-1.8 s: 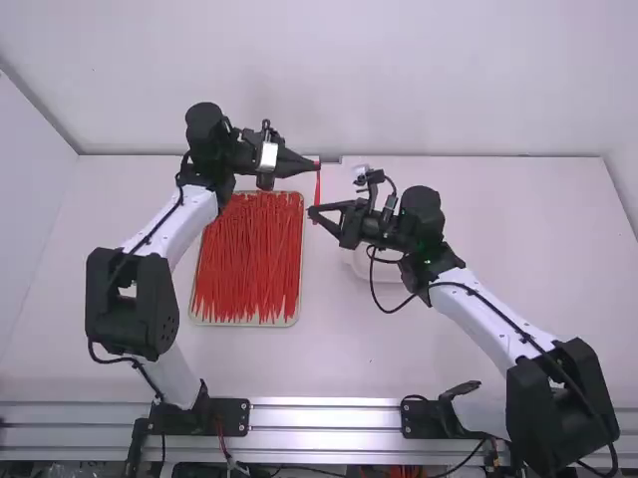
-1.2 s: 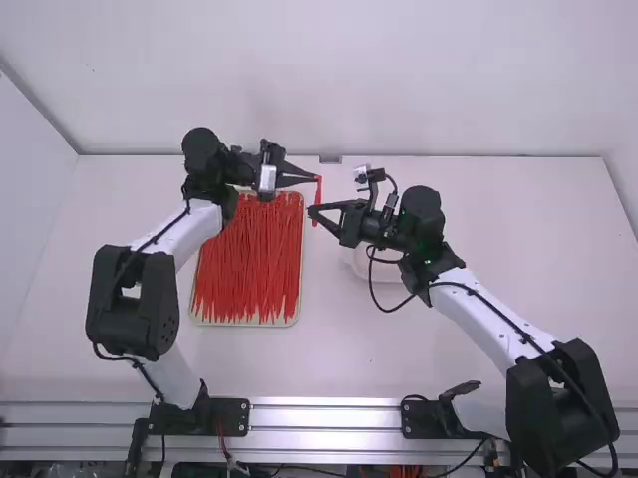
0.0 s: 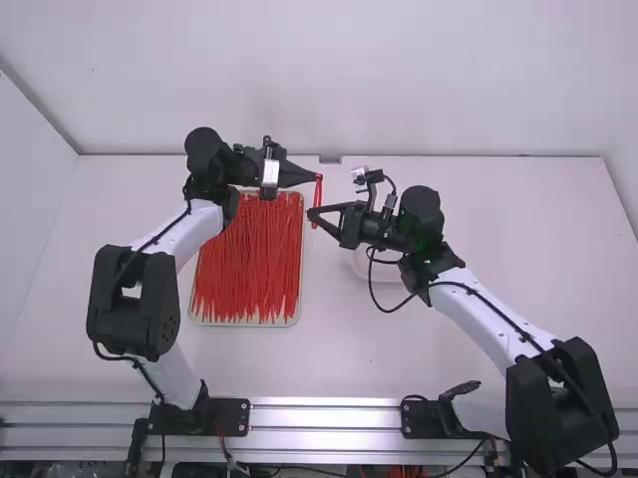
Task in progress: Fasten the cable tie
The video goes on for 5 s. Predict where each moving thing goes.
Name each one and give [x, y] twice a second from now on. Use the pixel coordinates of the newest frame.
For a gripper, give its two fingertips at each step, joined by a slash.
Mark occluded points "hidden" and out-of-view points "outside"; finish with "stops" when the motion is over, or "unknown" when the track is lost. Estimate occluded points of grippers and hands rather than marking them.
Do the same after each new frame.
red cable tie: [317, 201] [317, 201] [317, 201] [317, 202] [320, 200] [326, 197] [328, 198] [325, 206] [330, 214] [334, 221] [336, 226]
robot's left gripper: [322, 177]/[322, 177] [322, 178]/[322, 178] [322, 178]/[322, 178] [322, 179]/[322, 179] [324, 187]/[324, 187] [332, 185]/[332, 185] [333, 191]/[333, 191] [330, 199]/[330, 199] [336, 205]/[336, 205] [343, 214]/[343, 214] [342, 218]/[342, 218]
robot's right gripper: [310, 212]/[310, 212] [310, 211]/[310, 211] [310, 211]/[310, 211] [311, 210]/[311, 210] [316, 201]/[316, 201] [322, 197]/[322, 197] [326, 195]/[326, 195] [332, 193]/[341, 189] [334, 193]/[343, 187] [335, 193]/[337, 191] [339, 196]/[344, 190]

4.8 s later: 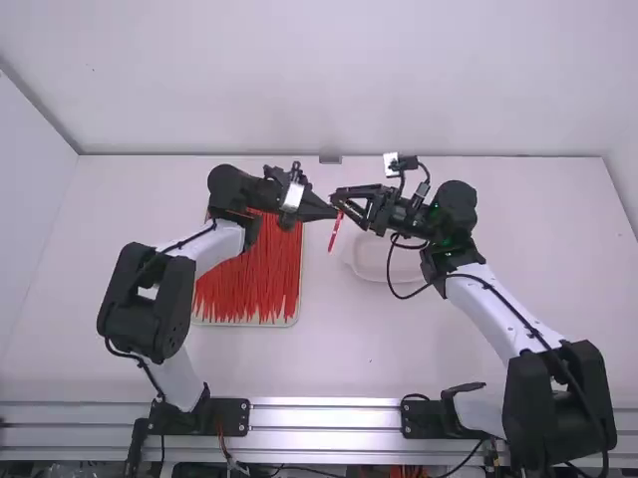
red cable tie: [337, 225] [334, 227] [334, 227] [334, 227] [335, 227] [336, 227] [338, 227] [343, 226] [348, 220] [352, 201] [356, 175]
robot's left gripper: [343, 215]/[343, 215] [339, 217]/[339, 217] [339, 217]/[339, 217] [340, 218]/[340, 218] [340, 217]/[340, 217] [343, 217]/[343, 217] [343, 217]/[343, 217] [352, 215]/[352, 215] [354, 215]/[354, 215] [354, 221]/[354, 221] [351, 240]/[351, 240]
robot's right gripper: [334, 196]/[338, 191] [348, 202]/[351, 197] [347, 202]/[350, 196] [342, 201]/[346, 196] [341, 198]/[344, 194] [334, 199]/[334, 198] [335, 198]/[335, 198] [342, 187]/[342, 187] [345, 176]/[345, 176] [359, 157]/[359, 157] [373, 115]/[373, 115]

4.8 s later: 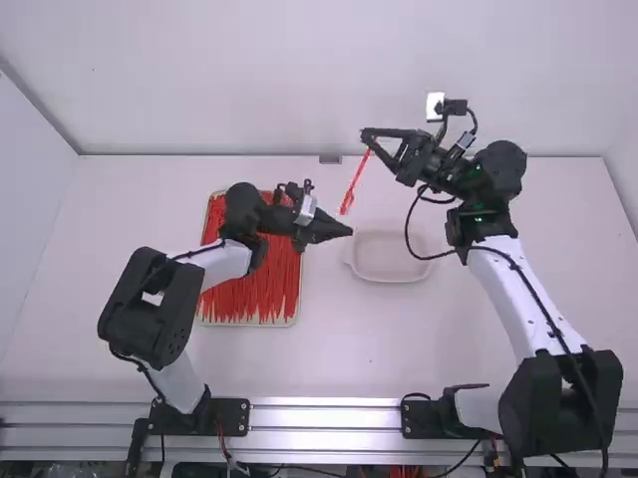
red cable tie: [353, 184] [359, 170] [351, 195] [332, 214] [330, 216] [329, 215] [330, 213] [334, 205] [339, 200] [339, 195] [343, 188]
robot's left gripper: [352, 232]/[352, 232] [350, 241]/[350, 241] [311, 207]/[310, 214] [317, 197]/[314, 231] [326, 198]/[321, 230] [336, 207]/[330, 235] [339, 226]/[339, 226] [340, 220]/[340, 220] [340, 218]/[340, 218] stops
robot's right gripper: [366, 131]/[366, 131] [372, 118]/[372, 118] [352, 149]/[352, 149] [325, 169]/[325, 169] [325, 171]/[325, 171] [324, 170]/[324, 170] [326, 168]/[326, 168] [334, 156]/[334, 156] [344, 151]/[344, 151] [343, 144]/[343, 144] [349, 134]/[349, 134]

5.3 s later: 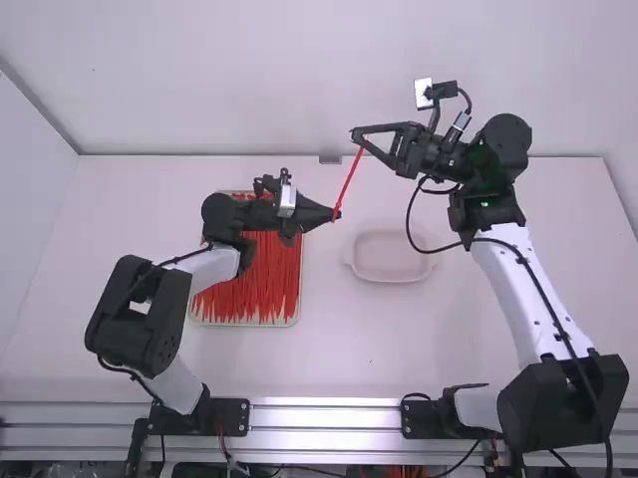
red cable tie: [347, 185] [347, 189] [346, 192] [346, 195] [350, 203] [370, 210] [380, 227] [385, 243] [385, 249] [385, 255] [385, 255]
robot's left gripper: [340, 215]/[340, 215] [340, 215]/[340, 217] [329, 192]/[332, 230] [321, 175]/[319, 209] [322, 177]/[316, 215] [307, 178]/[306, 202] [286, 198]/[301, 207] [276, 206]/[297, 215] [272, 207]/[295, 215] [270, 218]/[294, 224] [254, 218]/[283, 224]
robot's right gripper: [356, 130]/[356, 130] [356, 131]/[356, 131] [347, 138]/[347, 138] [348, 142]/[348, 142] [349, 150]/[349, 150] [371, 157]/[371, 157] [394, 176]/[394, 176] [393, 201]/[393, 201] [375, 204]/[409, 209] [379, 218]/[414, 224] [384, 226]/[421, 233]

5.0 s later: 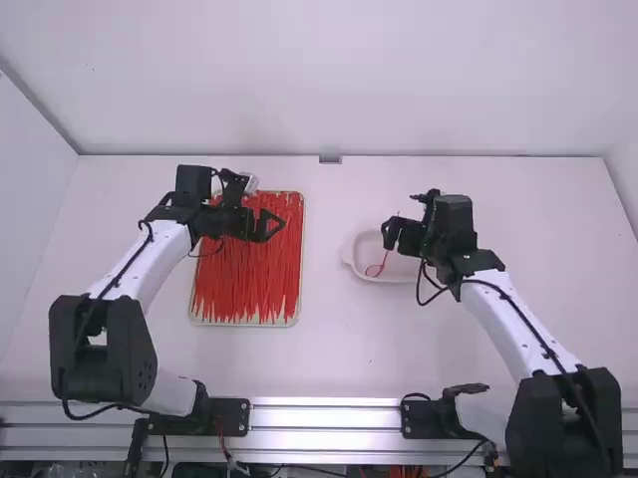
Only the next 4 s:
robot's left gripper: [254, 218]/[283, 224] [252, 220]/[282, 226] [252, 221]/[281, 227] [240, 215]/[267, 220] [218, 228]/[237, 230] [213, 270]/[217, 271] [217, 293]/[217, 293] [211, 280]/[211, 280] [206, 273]/[206, 273]
robot's right gripper: [384, 226]/[421, 233] [376, 231]/[413, 236] [376, 231]/[413, 237] [427, 228]/[459, 233] [440, 270]/[458, 271] [444, 294]/[447, 294] [453, 280]/[453, 280] [459, 273]/[459, 273] [459, 272]/[459, 272]

